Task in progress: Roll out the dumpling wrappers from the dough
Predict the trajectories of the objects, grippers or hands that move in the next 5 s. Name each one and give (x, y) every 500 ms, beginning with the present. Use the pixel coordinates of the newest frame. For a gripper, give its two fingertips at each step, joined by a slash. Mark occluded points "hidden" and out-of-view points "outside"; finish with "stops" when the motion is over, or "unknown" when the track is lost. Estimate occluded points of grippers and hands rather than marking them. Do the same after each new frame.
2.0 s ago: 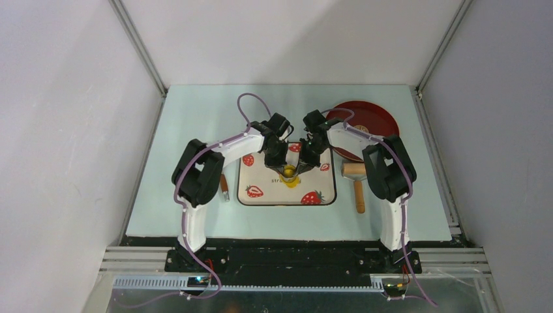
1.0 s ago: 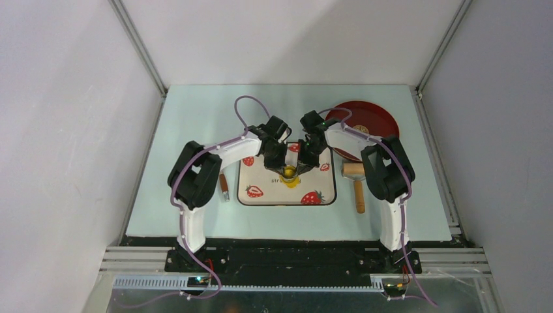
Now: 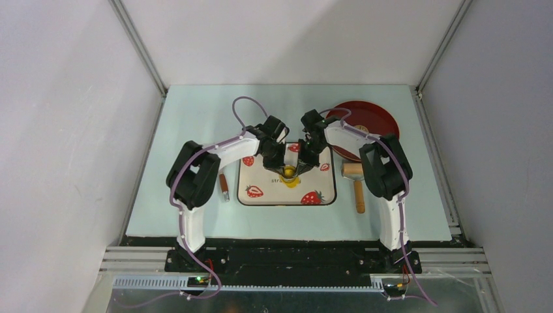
robot's left gripper: (283, 173)/(283, 173) (274, 166)/(279, 165) (277, 167)/(280, 167) (279, 174)/(279, 174) (279, 174)/(279, 174) (279, 175)/(279, 175) (279, 174)/(279, 174) (273, 167)/(277, 167) (269, 167)/(273, 166) (265, 172)/(269, 171) (264, 173)/(269, 172)
robot's right gripper: (296, 176)/(296, 176) (293, 177)/(293, 177) (293, 177)/(293, 177) (293, 177)/(293, 177) (292, 177)/(292, 177) (292, 178)/(292, 178) (292, 178)/(292, 178) (291, 178)/(291, 178) (284, 181)/(293, 183) (284, 177)/(298, 180) (300, 181)/(308, 185)

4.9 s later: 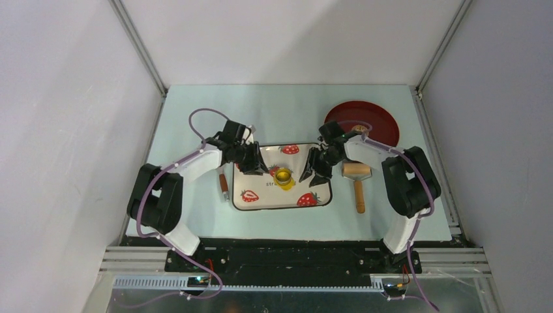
yellow dough strip: (284, 182) (284, 182) (284, 182) (284, 182) (284, 182) (283, 182) (280, 187) (282, 188) (282, 188) (279, 190) (274, 192)
robot's left gripper: (264, 173)/(268, 171) (268, 170)/(273, 168) (269, 171)/(273, 169) (263, 173)/(264, 172) (266, 172)/(266, 172) (268, 171)/(268, 171) (269, 171)/(269, 171) (270, 171)/(270, 171) (265, 175)/(265, 175) (256, 181)/(256, 181) (250, 182)/(255, 180)
robot's right gripper: (300, 181)/(308, 185) (292, 181)/(297, 185) (292, 179)/(296, 181) (292, 181)/(294, 182) (292, 182)/(292, 182) (291, 183)/(291, 184) (287, 190)/(288, 191) (282, 191)/(292, 193) (281, 195)/(297, 197) (275, 193)/(289, 194) (262, 197)/(277, 197)

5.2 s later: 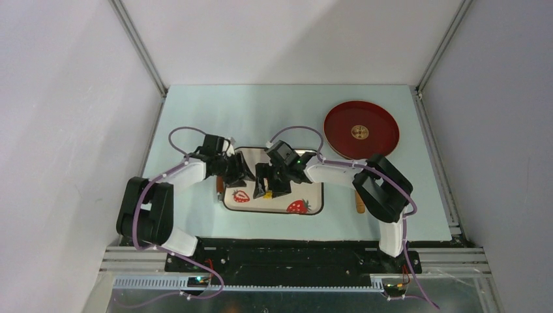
yellow dough strip: (270, 191) (270, 192) (268, 191) (266, 189) (265, 177) (266, 167) (281, 166) (293, 171) (296, 164) (281, 155) (262, 165)
robot's left gripper: (247, 184)/(256, 180) (253, 197)/(261, 193) (261, 198)/(267, 193) (264, 197)/(264, 197) (257, 182)/(259, 181) (257, 158)/(259, 157) (285, 157)/(287, 156) (302, 164)/(305, 163) (297, 163)/(300, 162) (260, 142)/(265, 139) (249, 162)/(256, 158)
robot's right gripper: (255, 197)/(271, 196) (254, 198)/(272, 198) (252, 198)/(269, 198) (250, 195)/(267, 195) (265, 184)/(282, 185) (285, 179)/(302, 184) (292, 173)/(309, 179) (323, 158)/(338, 168) (325, 162)/(340, 172) (312, 169)/(329, 178) (297, 165)/(314, 172)

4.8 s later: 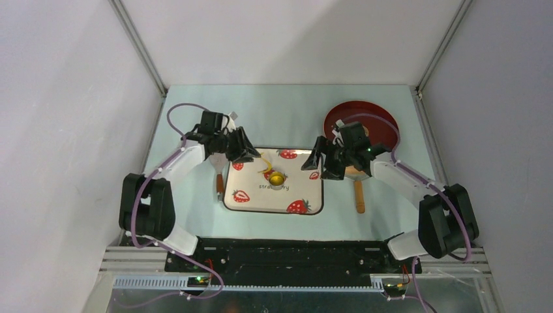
yellow dough strip: (265, 165) (256, 166) (257, 167) (260, 168) hidden (256, 165) hidden (250, 168) (247, 166) (244, 169) (249, 165)
robot's left gripper: (254, 159)/(260, 155) (233, 167)/(247, 163) (229, 176)/(248, 171) (230, 170)/(250, 162) (239, 166)/(256, 153) (236, 171)/(251, 156) (235, 169)/(249, 154) (230, 169)/(242, 153) (228, 171)/(242, 160) (224, 156)/(242, 163) (233, 139)/(246, 159)
robot's right gripper: (303, 168)/(320, 176) (280, 159)/(298, 164) (271, 160)/(289, 165) (256, 161)/(275, 163) (248, 161)/(271, 154) (246, 158)/(266, 151) (243, 156)/(255, 151) (246, 156)/(254, 154) (258, 163)/(270, 162) (260, 152)/(270, 156) (255, 149)/(261, 155)

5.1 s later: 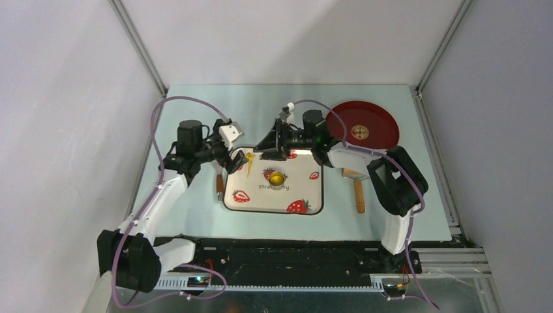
yellow dough strip: (250, 164) (254, 167) (252, 167) (248, 173) (252, 182) stops
robot's left gripper: (235, 139)/(248, 159) (235, 137)/(248, 158) (234, 138)/(247, 159) (229, 135)/(244, 156) (222, 136)/(241, 153) (212, 137)/(236, 142) (228, 155)/(246, 149) (258, 168)/(269, 165) (266, 181)/(272, 180) stops
robot's right gripper: (254, 150)/(259, 157) (247, 157)/(255, 163) (243, 154)/(252, 160) (243, 163)/(254, 166) (248, 161)/(262, 161) (272, 156)/(288, 156) (293, 157)/(310, 160) (281, 176)/(295, 178) (280, 177)/(286, 178) stops

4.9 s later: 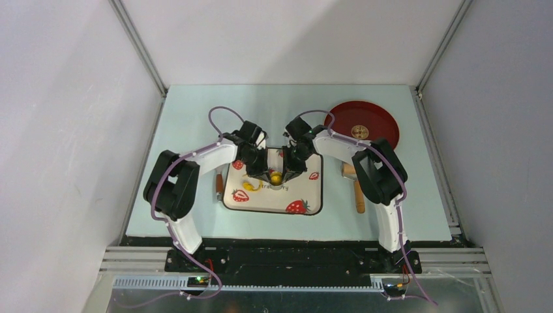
metal ring cutter: (276, 180) (276, 180) (276, 180) (275, 180) (275, 180) (275, 180) (275, 180) (273, 175) (269, 161) (248, 158) (219, 160)
robot's left gripper: (270, 180)/(270, 180) (270, 180)/(270, 180) (270, 180)/(270, 180) (269, 180)/(269, 180) (269, 180)/(269, 180) (269, 180)/(269, 180) (269, 181)/(269, 181) (268, 180)/(268, 180) (264, 158)/(264, 158) (253, 154)/(253, 154) (215, 151)/(215, 151)
robot's right gripper: (283, 180)/(284, 180) (283, 181)/(284, 181) (283, 181)/(284, 181) (283, 181)/(284, 181) (283, 181)/(283, 181) (283, 181)/(283, 181) (283, 181)/(283, 181) (282, 180)/(282, 180) (277, 157)/(277, 157) (262, 148)/(274, 151) (267, 147)/(282, 152)

